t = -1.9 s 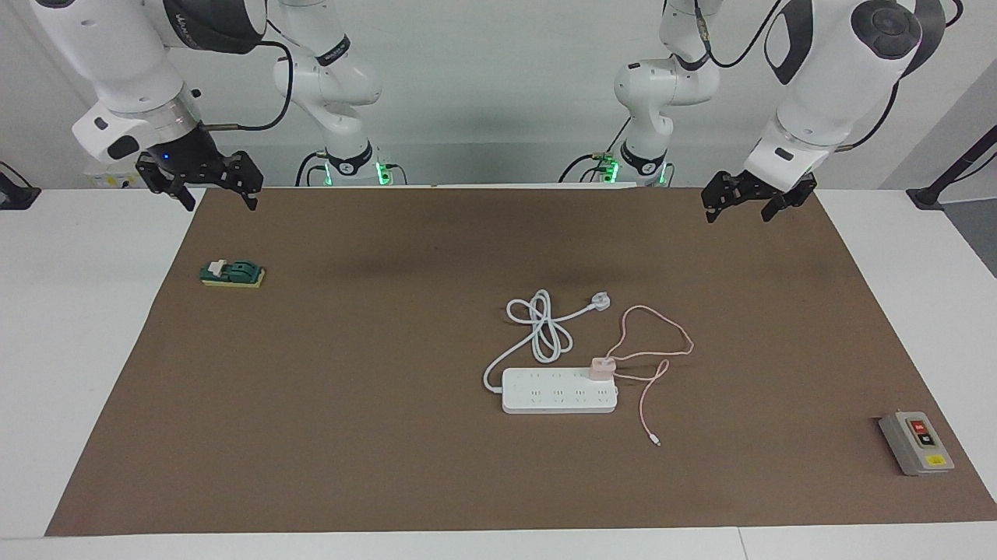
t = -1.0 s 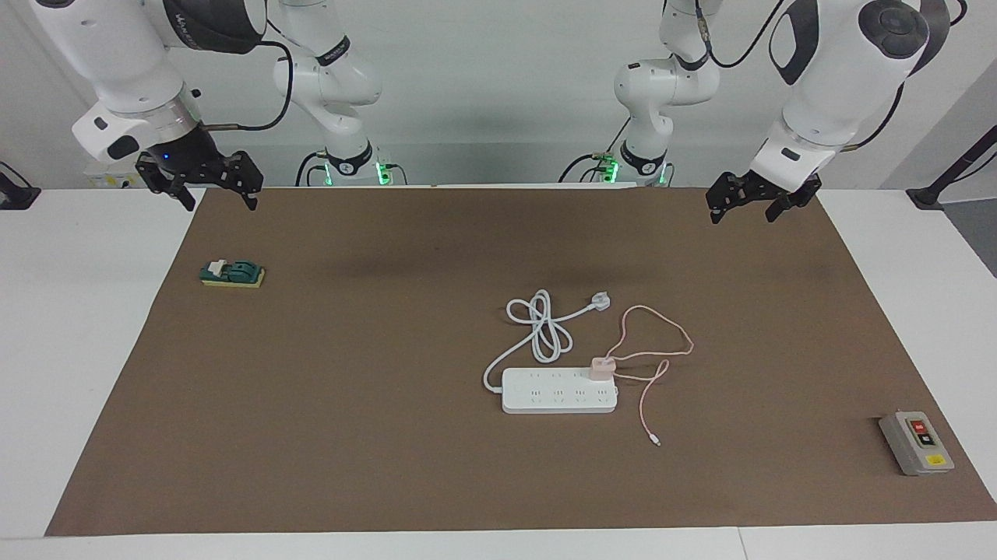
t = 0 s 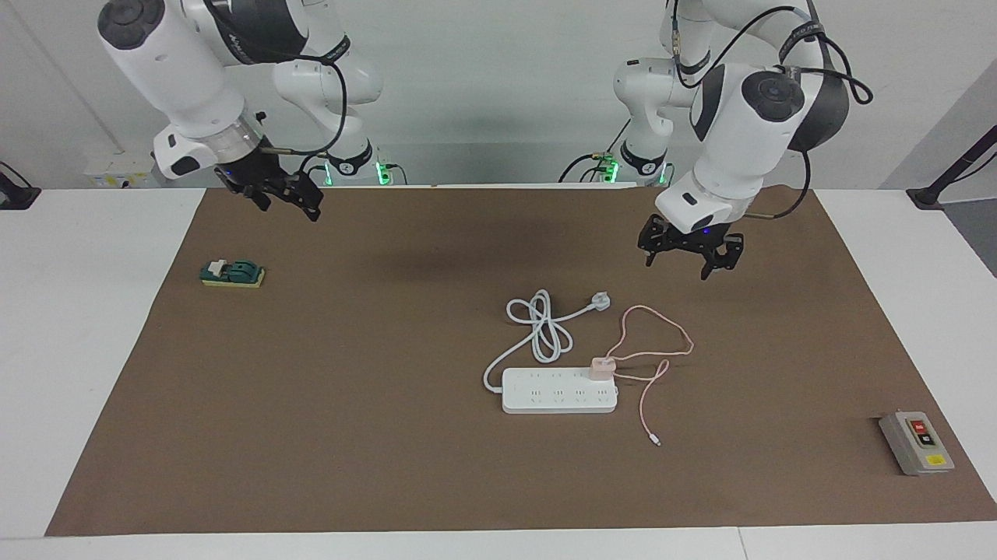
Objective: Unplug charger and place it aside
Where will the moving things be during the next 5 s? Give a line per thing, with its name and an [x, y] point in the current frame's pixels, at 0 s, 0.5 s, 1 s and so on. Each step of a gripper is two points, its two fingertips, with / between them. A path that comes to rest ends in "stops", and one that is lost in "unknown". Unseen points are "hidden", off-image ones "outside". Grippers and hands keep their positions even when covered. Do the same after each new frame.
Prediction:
robot's left gripper: [652, 265]/[702, 276] [640, 290]/[691, 296] [634, 329]/[675, 315] [613, 335]/[638, 308] [615, 337]/[635, 307] [615, 338]/[634, 307] [640, 326]/[658, 293] [642, 323]/[660, 289] [647, 345]/[647, 305] [623, 373]/[619, 333] [613, 385]/[609, 344]
robot's right gripper: [272, 208]/[317, 218] [384, 251]/[407, 280] [468, 293]/[475, 331] [509, 330]/[512, 371] [514, 350]/[523, 390] [516, 359]/[526, 399] [513, 363]/[524, 403] [512, 365]/[523, 404] stops

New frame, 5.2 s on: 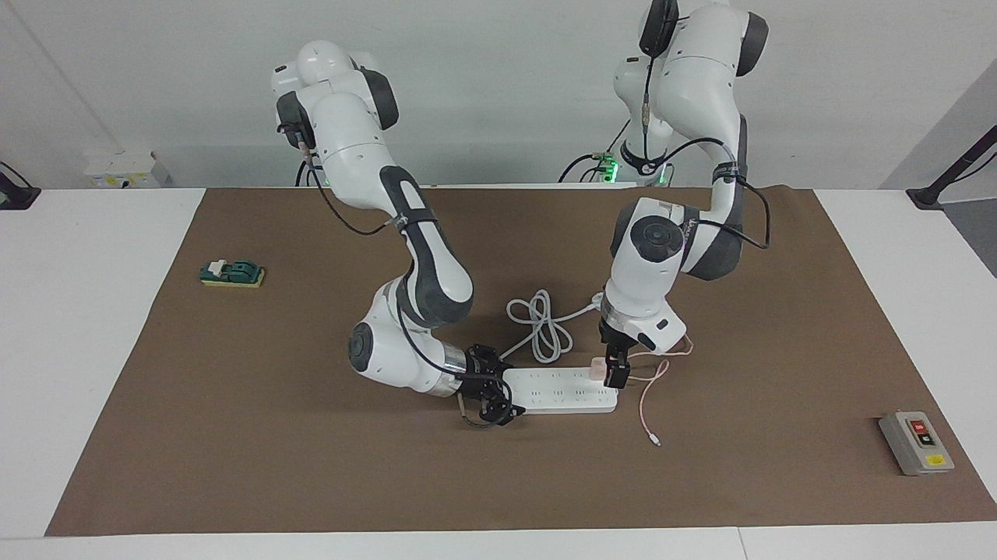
pink charger with cable: [603, 369] [603, 369] [604, 369] [613, 367] [631, 363] [703, 335] [748, 304] [755, 305] [752, 317] stops
robot's left gripper: [611, 385]/[608, 345] [604, 382]/[602, 351] [604, 377]/[603, 365] [604, 377]/[603, 364] [630, 374]/[628, 361] [718, 334]/[718, 320] [763, 312]/[771, 301] [751, 302]/[778, 279] [746, 296]/[785, 275] [718, 236]/[765, 225] [724, 226]/[774, 222]
robot's right gripper: [510, 372]/[521, 410] [510, 372]/[521, 410] [510, 372]/[521, 410] [510, 372]/[521, 410] [510, 372]/[521, 410] [510, 372]/[521, 411] [507, 371]/[517, 411] [480, 353]/[489, 396] [417, 310]/[433, 350] [323, 274]/[361, 292] [240, 249]/[297, 246]

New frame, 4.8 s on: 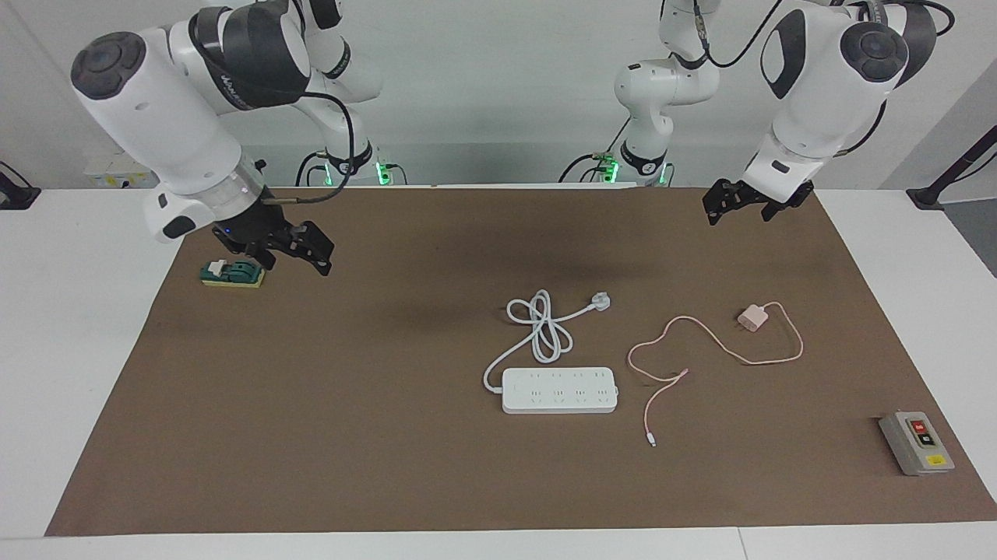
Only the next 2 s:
robot's right gripper: [272, 264]/[324, 269] [205, 225]/[264, 220] [207, 210]/[264, 207] stops

